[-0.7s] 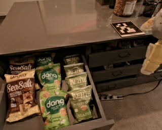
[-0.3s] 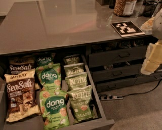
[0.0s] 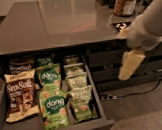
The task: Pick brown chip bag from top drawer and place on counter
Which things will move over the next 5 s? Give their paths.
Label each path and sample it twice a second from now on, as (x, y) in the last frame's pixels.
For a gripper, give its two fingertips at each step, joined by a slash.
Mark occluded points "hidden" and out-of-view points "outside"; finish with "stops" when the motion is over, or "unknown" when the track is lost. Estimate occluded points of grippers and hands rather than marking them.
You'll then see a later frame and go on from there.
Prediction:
robot gripper: (117, 37)/(122, 79) (95, 44)/(106, 85) (80, 47)/(93, 87) (68, 49)/(80, 87) (50, 50)/(61, 87) (43, 52)/(53, 87) (37, 54)/(46, 86) (30, 56)/(39, 86) (22, 58)/(33, 88) (13, 62)/(25, 89) (9, 68)/(21, 93)

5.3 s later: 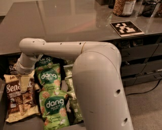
brown Sea Salt chip bag: (22, 95) (22, 95) (22, 95) (22, 95) (22, 96) (22, 97) (22, 97) (22, 97) (25, 96) (23, 94) (19, 88)
robot gripper: (14, 67)/(23, 92) (17, 67)/(25, 93) (18, 68)/(24, 93) (17, 68)/(22, 93) (17, 71)/(21, 92) (19, 74)/(21, 91) (20, 79)/(21, 90) (20, 82)/(21, 89) (23, 83)/(23, 88) (22, 79)/(21, 84) (17, 74)/(16, 78)

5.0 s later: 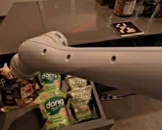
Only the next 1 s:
brown Sea Salt chip bag: (19, 88) (18, 83) (17, 79)
robot gripper: (17, 74)/(16, 78) (16, 71)/(15, 75) (14, 67)/(13, 71)

